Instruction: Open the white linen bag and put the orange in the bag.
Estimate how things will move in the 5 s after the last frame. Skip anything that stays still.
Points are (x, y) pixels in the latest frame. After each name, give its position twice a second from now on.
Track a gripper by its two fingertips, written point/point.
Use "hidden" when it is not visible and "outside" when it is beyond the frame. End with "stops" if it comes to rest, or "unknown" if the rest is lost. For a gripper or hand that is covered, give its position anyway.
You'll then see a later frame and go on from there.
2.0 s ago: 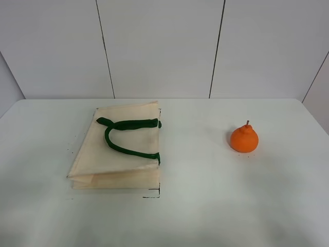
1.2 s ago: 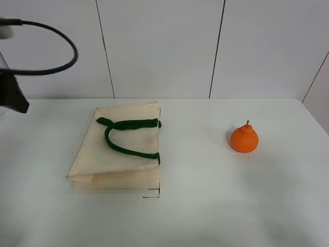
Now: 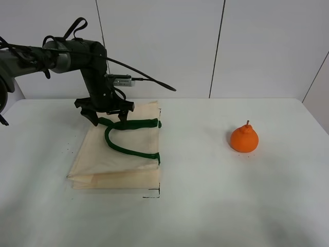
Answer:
white linen bag with green handles: (119, 147) (119, 147) (119, 147) (119, 147) (119, 147) (119, 145) (118, 140) (118, 130) (125, 126) stops
left gripper: (96, 126)/(124, 125) (93, 140)/(121, 142) (100, 142)/(127, 143) (104, 144)/(126, 145) (109, 143)/(114, 143) (108, 109)/(112, 109) (99, 72)/(105, 73) (89, 38)/(96, 39) (87, 32)/(95, 32) stops
right gripper: outside outside outside outside outside outside outside outside (279, 112)/(299, 112) (240, 130)/(267, 124) (238, 136)/(264, 129)

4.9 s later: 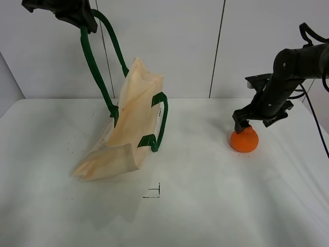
white linen bag with green handles: (123, 126) (123, 126) (123, 126) (123, 126) (123, 126) (123, 126) (123, 126) (120, 129) (121, 132) stops
orange with stem: (244, 139) (244, 139) (243, 135) (219, 69) (185, 80) (151, 94) (140, 104) (128, 126) (122, 136) stops
right gripper: (238, 134)/(266, 127) (238, 141)/(257, 135) (241, 136)/(252, 129) (217, 71)/(229, 61) (183, 82)/(193, 71) (149, 97)/(157, 85) (138, 105)/(146, 95) (121, 110)/(143, 109) (143, 114)/(171, 110) (183, 121)/(210, 110) (232, 113)/(262, 109)

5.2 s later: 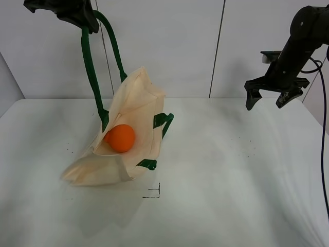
white linen bag with green handles: (121, 133) (121, 133) (121, 133) (121, 133) (121, 133) (123, 136) (127, 149) (127, 156) stops
orange with stem: (120, 138) (120, 138) (120, 138) (120, 138) (120, 138) (122, 139) (127, 145) hidden hidden hidden hidden
left gripper: (89, 32)/(97, 32) (89, 32)/(97, 32) (89, 32)/(97, 32) (89, 32)/(97, 32) (89, 32)/(97, 32) (91, 41)/(99, 41) (101, 83)/(108, 84) (108, 113)/(119, 114) (80, 114)/(109, 115) (33, 117)/(67, 118) (15, 125)/(53, 125)
right gripper: (249, 110)/(279, 108) (269, 120)/(303, 117) (305, 162)/(328, 159) (328, 203)/(328, 201) outside outside outside outside outside outside outside

